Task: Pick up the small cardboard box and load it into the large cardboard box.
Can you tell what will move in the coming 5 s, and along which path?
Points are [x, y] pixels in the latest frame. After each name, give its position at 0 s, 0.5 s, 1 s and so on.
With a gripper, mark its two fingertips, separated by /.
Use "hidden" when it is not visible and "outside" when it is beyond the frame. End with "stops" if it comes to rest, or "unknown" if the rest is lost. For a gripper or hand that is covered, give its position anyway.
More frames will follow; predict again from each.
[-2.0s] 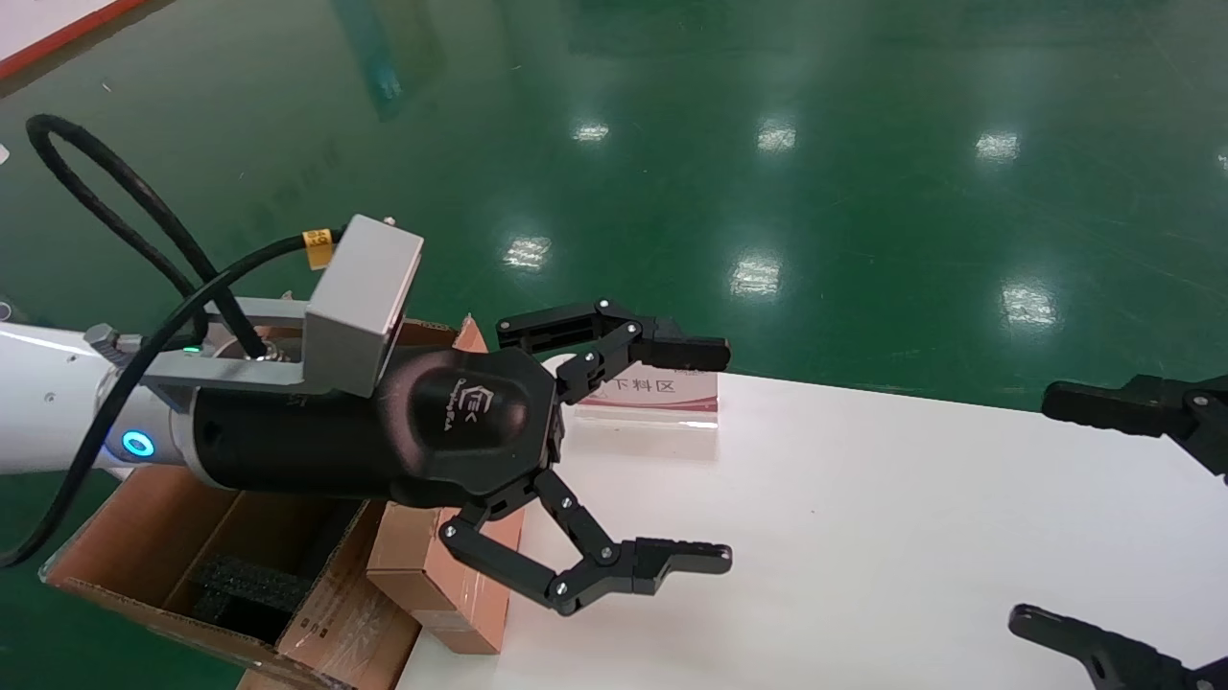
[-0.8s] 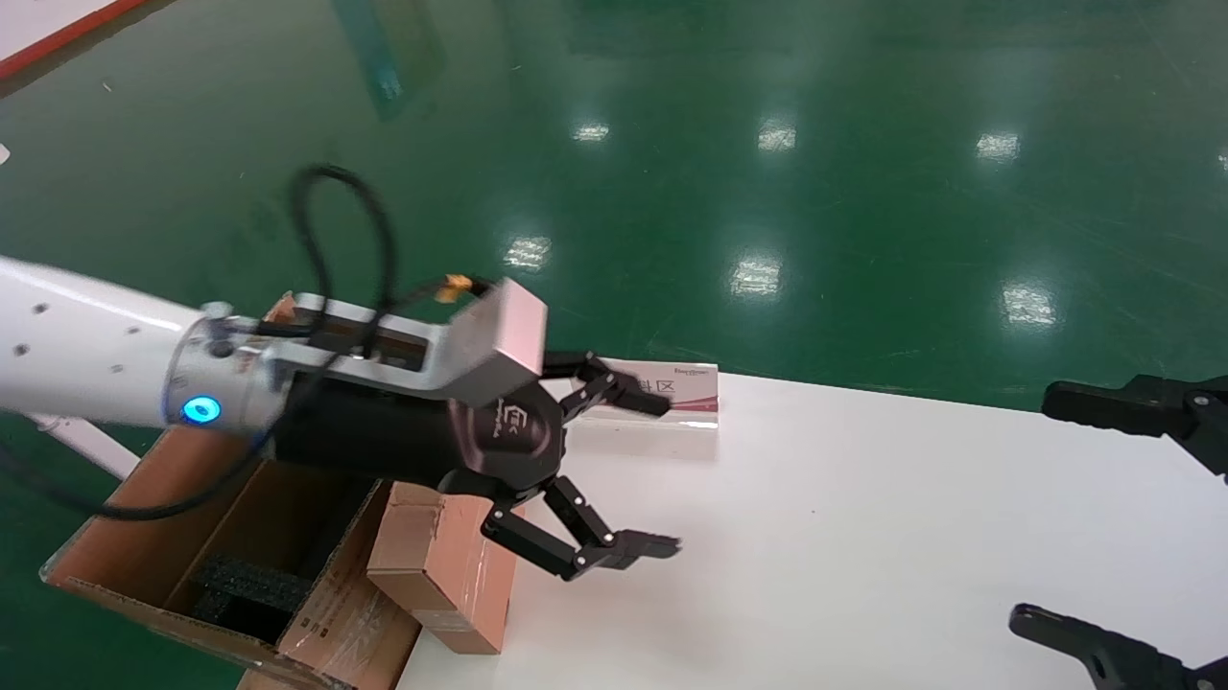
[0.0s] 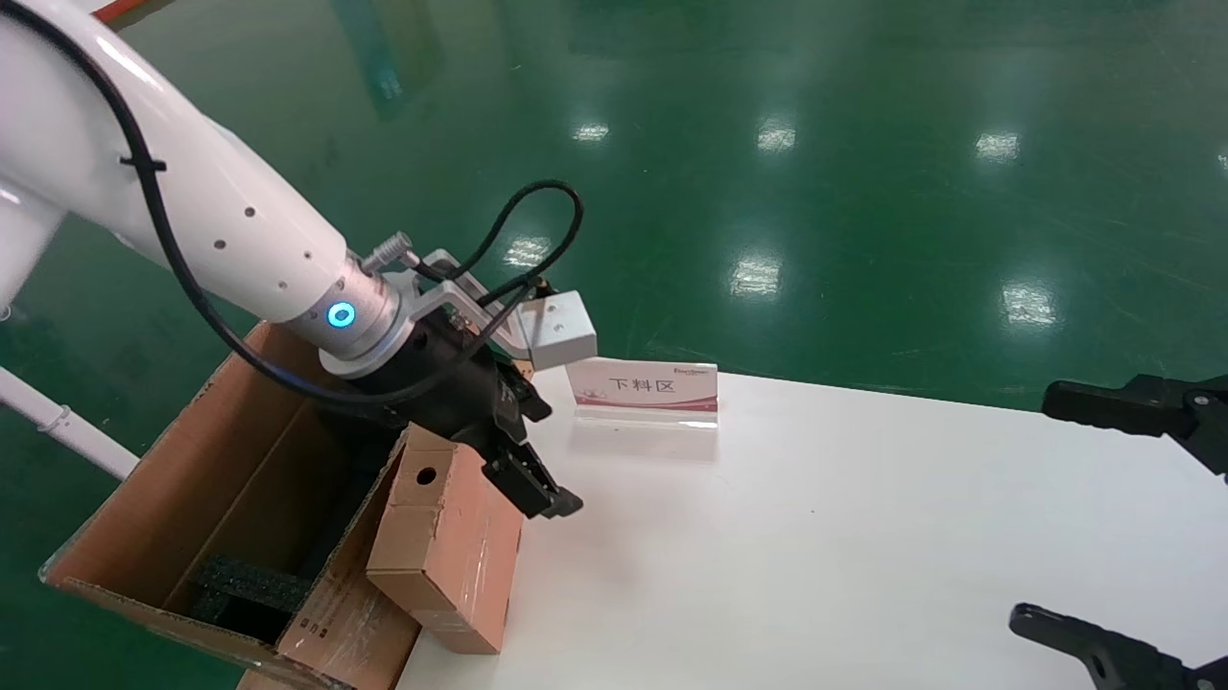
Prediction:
robot's left gripper: [578, 493]/[561, 415] [522, 453]/[489, 386] [489, 487]/[452, 421] [472, 508]/[431, 445] [459, 495]/[414, 435] [451, 519]/[408, 457] [449, 538]/[407, 476] [449, 547]/[408, 484] [449, 545]/[409, 483] [446, 541]/[413, 490] [439, 530]/[423, 505]
robot's right gripper: [1174, 652]/[1191, 440] [1174, 652]/[1191, 440] [1174, 652]/[1191, 440] [1174, 652]/[1191, 440] [1174, 652]/[1191, 440] [1174, 652]/[1191, 440] [1174, 652]/[1191, 440] [1174, 651]/[1191, 440] [1174, 651]/[1191, 440] [1161, 633]/[1178, 447] [1134, 583]/[1147, 472]

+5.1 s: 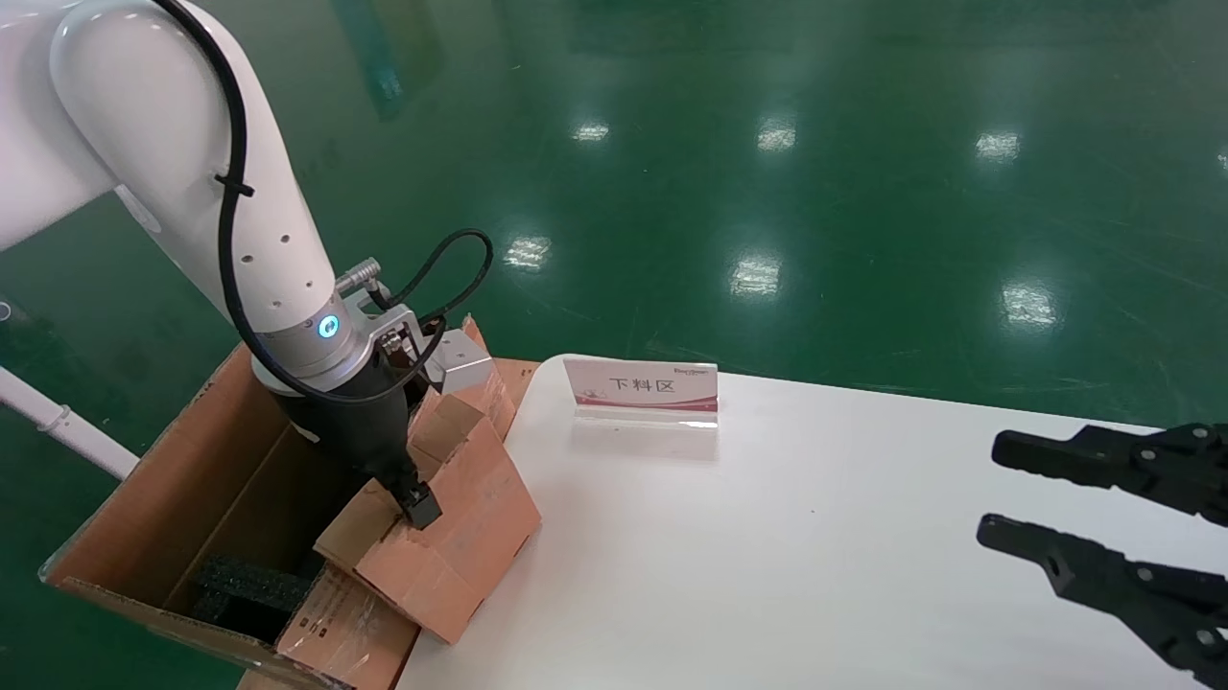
small cardboard box: [430, 519] [428, 516] [476, 341] [371, 384] [266, 427] [209, 450] [224, 445] [207, 433] [207, 433] [215, 445] [228, 462]
robot's left gripper: [438, 528]/[425, 507] [449, 508]/[443, 500] [454, 345]/[449, 340] [306, 264]/[301, 259] [232, 396]/[227, 392] [232, 440]/[228, 437] [225, 436]/[220, 433] [213, 427]/[208, 424] [212, 427]/[207, 424] [213, 441]/[208, 438] [222, 457]/[217, 454]
robot's right gripper: [1130, 572]/[1141, 479] [1125, 547]/[1130, 498] [1130, 572]/[1141, 479] [1154, 622]/[1171, 451] [1173, 649]/[1190, 440] stops

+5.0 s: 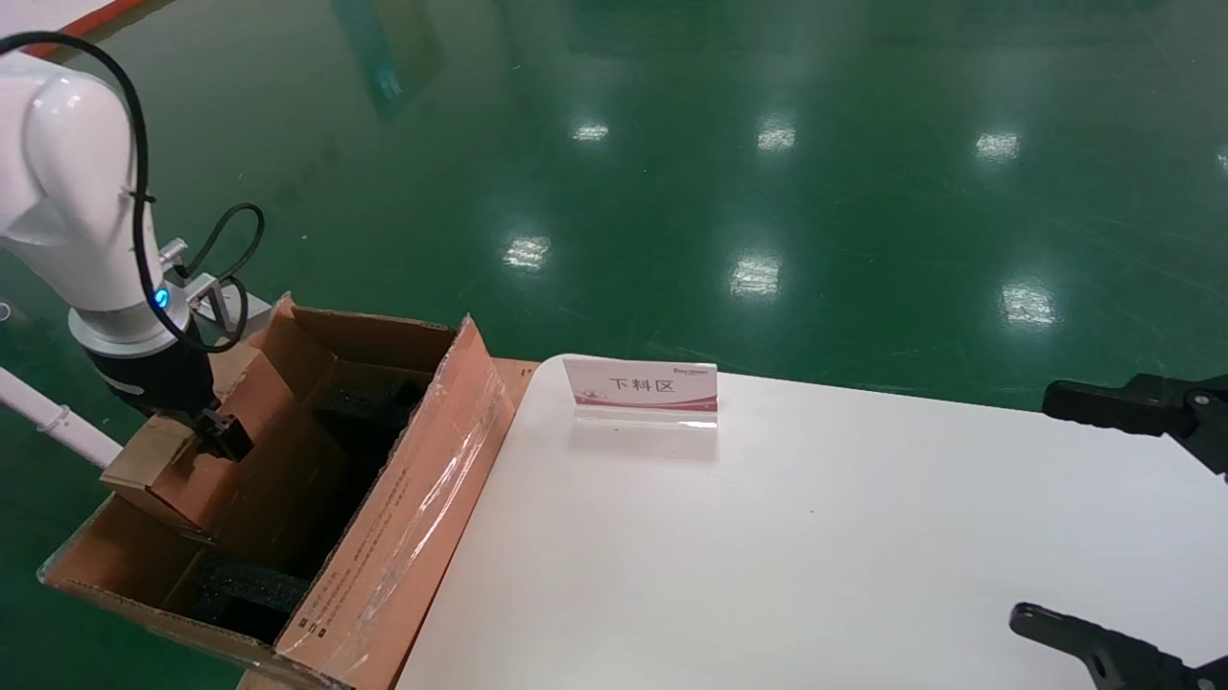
small cardboard box: [228, 462] [232, 473] [234, 475] [235, 477] [301, 493] [320, 512] stops
robot's left gripper: [222, 457]/[217, 454] [221, 467]/[217, 464] [220, 467]/[215, 464] [225, 469]/[208, 459] [237, 473]/[194, 448] [307, 447]/[257, 408] [400, 429]/[357, 381] [490, 460]/[456, 401] [623, 523]/[603, 444] [729, 576]/[721, 466] [767, 595]/[771, 439]

